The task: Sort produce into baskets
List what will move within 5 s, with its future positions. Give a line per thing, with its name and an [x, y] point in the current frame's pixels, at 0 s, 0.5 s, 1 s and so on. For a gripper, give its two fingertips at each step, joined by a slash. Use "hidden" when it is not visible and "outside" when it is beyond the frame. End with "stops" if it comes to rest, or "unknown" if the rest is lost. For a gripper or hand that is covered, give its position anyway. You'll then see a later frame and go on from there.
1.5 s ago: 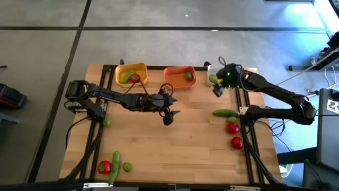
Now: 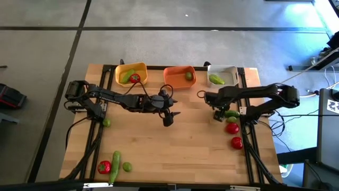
dark green cucumber: [226, 113] hidden hidden hidden hidden hidden [223, 76] stops
robot's right gripper: [220, 114]/[223, 107] [219, 115]/[222, 107] [221, 110]/[222, 106] [217, 98]/[219, 94] [216, 83]/[218, 79] [216, 71]/[218, 68] [218, 68]/[220, 65] [218, 71]/[221, 69] [218, 74]/[224, 68] [218, 79]/[223, 73] [222, 96]/[226, 90]

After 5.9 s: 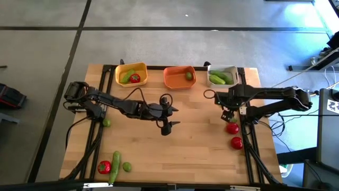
green lime: [231, 120] [231, 120] [231, 120] [232, 120] [232, 120] [232, 120] hidden hidden hidden [190, 80] [189, 79]
robot's right gripper: [227, 115]/[231, 108] [229, 119]/[233, 110] [232, 122]/[235, 113] [231, 123]/[234, 114] [233, 124]/[236, 115] [231, 122]/[232, 117] [220, 117]/[221, 113] [198, 108]/[200, 105] [188, 93]/[190, 90] [189, 78]/[192, 75] [187, 79]/[190, 76]

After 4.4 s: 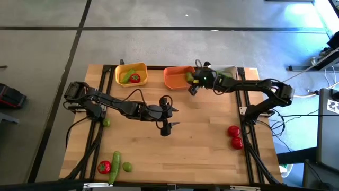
robot's left gripper: [178, 111]/[180, 122] [178, 111]/[180, 122] [178, 111]/[180, 122] [178, 111]/[180, 122] [178, 111]/[180, 122] [178, 111]/[180, 122] [178, 111]/[180, 122] [178, 111]/[180, 122] [178, 111]/[180, 122] [178, 111]/[180, 122] [153, 88]/[159, 97]
robot's right gripper: [189, 80]/[191, 77] [187, 78]/[189, 76] [186, 80]/[190, 75] [188, 80]/[192, 74] [203, 98]/[206, 91] [213, 116]/[215, 109] [220, 128]/[222, 122] [223, 130]/[227, 122] [224, 132]/[230, 122] [225, 133]/[231, 122] [218, 127]/[224, 116]

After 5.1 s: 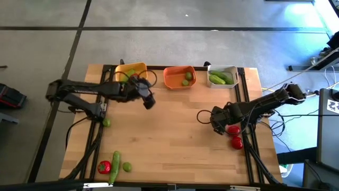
robot's left gripper: [148, 85]/[154, 93] [145, 78]/[151, 86] [132, 69]/[141, 76] [124, 73]/[134, 79] [123, 76]/[131, 83] [123, 76]/[131, 82] [122, 77]/[130, 82] [125, 79]/[130, 83] [125, 79]/[129, 81] [123, 76]/[127, 79] [125, 71]/[129, 74]
robot's right gripper: [217, 125]/[223, 115] [214, 122]/[220, 111] [208, 117]/[213, 105] [209, 114]/[214, 102] [209, 114]/[213, 102] [209, 114]/[213, 102] [209, 114]/[213, 102] [209, 113]/[213, 102] [209, 113]/[213, 101] [207, 112]/[212, 101] [208, 109]/[213, 97]

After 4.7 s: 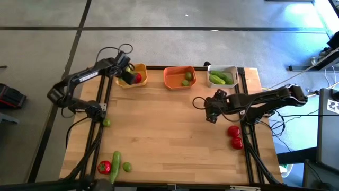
small light green cucumber: [126, 73] [139, 78] [153, 83] [165, 93] [172, 103] [174, 104] [175, 105] [175, 104] [186, 96] [206, 82] [215, 75]
robot's left gripper: [123, 73]/[127, 76] [128, 72]/[132, 76] [151, 82]/[153, 87] [164, 93]/[164, 99] [171, 102]/[171, 108] [173, 104]/[173, 110] [174, 104]/[173, 110] [174, 101]/[174, 109] [173, 99]/[173, 110] [170, 93]/[171, 104] [169, 91]/[170, 102]
robot's right gripper: [206, 111]/[211, 99] [209, 109]/[213, 97] [200, 106]/[204, 93] [186, 103]/[190, 90] [181, 103]/[184, 89] [181, 112]/[180, 97] [175, 113]/[174, 99] [174, 107]/[174, 104] [181, 100]/[181, 95] [204, 80]/[207, 76] [217, 76]/[220, 73]

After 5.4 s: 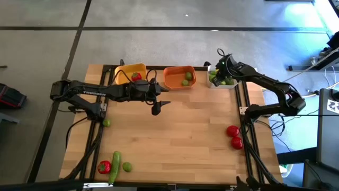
robot's left gripper: [169, 91]/[170, 102] [169, 91]/[170, 102] [169, 91]/[171, 102] [166, 100]/[167, 110] [155, 124]/[154, 135] [144, 136]/[145, 145] [141, 143]/[141, 153] [140, 152]/[141, 162] [137, 160]/[136, 170] [133, 161]/[132, 171] [130, 163]/[128, 173]
robot's right gripper: [218, 76]/[221, 73] [217, 79]/[224, 73] [208, 82]/[214, 75] [201, 98]/[203, 88] [200, 101]/[202, 91] stops

